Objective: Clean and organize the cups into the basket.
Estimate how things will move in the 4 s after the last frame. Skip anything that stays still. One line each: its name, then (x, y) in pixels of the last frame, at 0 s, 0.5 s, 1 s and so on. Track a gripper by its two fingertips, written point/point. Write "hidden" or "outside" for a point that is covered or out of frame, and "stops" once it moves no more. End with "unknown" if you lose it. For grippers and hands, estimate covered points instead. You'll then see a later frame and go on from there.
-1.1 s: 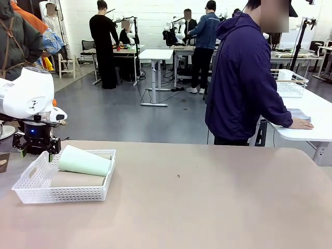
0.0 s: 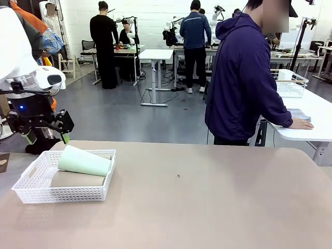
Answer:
robot's left gripper: (65, 142)/(35, 142) (63, 146)/(33, 146) (64, 145)/(33, 145) (47, 127)/(24, 138) outside outside outside stops

